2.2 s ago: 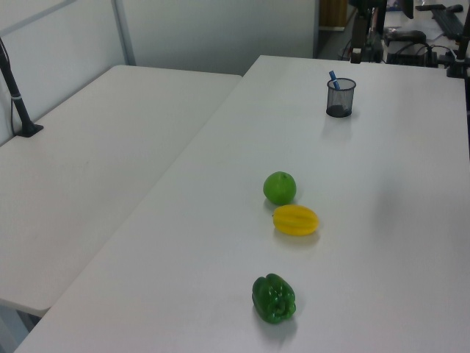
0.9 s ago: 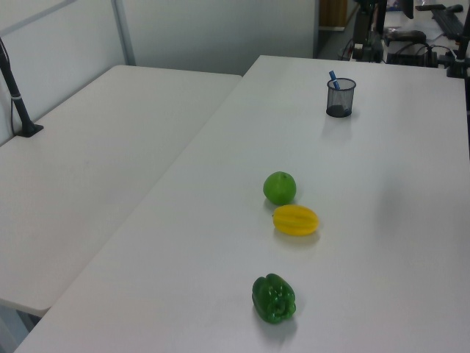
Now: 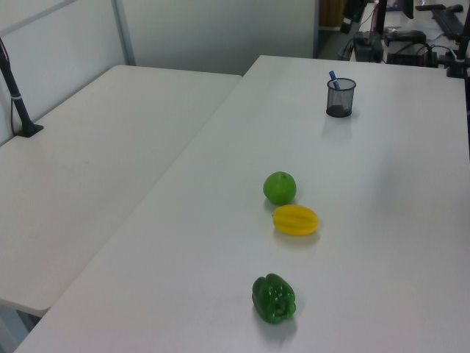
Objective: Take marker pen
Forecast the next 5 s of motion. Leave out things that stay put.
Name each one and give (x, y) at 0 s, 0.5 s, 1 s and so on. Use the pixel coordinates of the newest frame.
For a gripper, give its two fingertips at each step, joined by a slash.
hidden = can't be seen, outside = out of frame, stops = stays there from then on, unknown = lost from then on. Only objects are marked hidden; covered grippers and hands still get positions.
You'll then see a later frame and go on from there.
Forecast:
blue and white marker pen: (338, 91) (338, 91) (338, 91) (338, 91) (338, 91) (338, 91) (338, 91) (338, 91) (341, 90) (340, 74) (342, 44)
black robot gripper: (344, 32)/(351, 25) (337, 19)/(354, 12) (332, 32)/(343, 24) (332, 47)/(336, 37) (333, 63)/(332, 54) (329, 71)/(328, 63) (325, 76)/(325, 68) (327, 79)/(327, 70) (329, 77)/(328, 72) (328, 58)/(328, 54) (333, 24)/(333, 21)

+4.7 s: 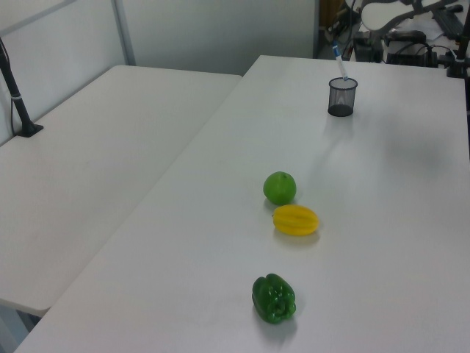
blue and white marker pen: (339, 60) (344, 35) (349, 37) (363, 61) (370, 113) (359, 160) (347, 190) (346, 196) (346, 200) stops
black robot gripper: (329, 42)/(329, 39) (336, 14)/(336, 11) (335, 16)/(336, 13) (340, 42)/(341, 38) (340, 100)/(342, 95) (330, 151)/(332, 146) (319, 181)/(322, 176) (316, 193)/(318, 187) (316, 198)/(318, 192) (313, 196)/(316, 187) (321, 149)/(324, 137)

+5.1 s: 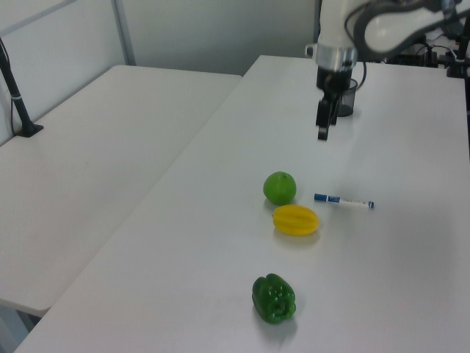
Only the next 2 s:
black robot gripper: (322, 140)/(325, 128) (351, 67)/(354, 56) (368, 36)/(370, 27) (358, 43)/(360, 33) (353, 43)/(356, 33)

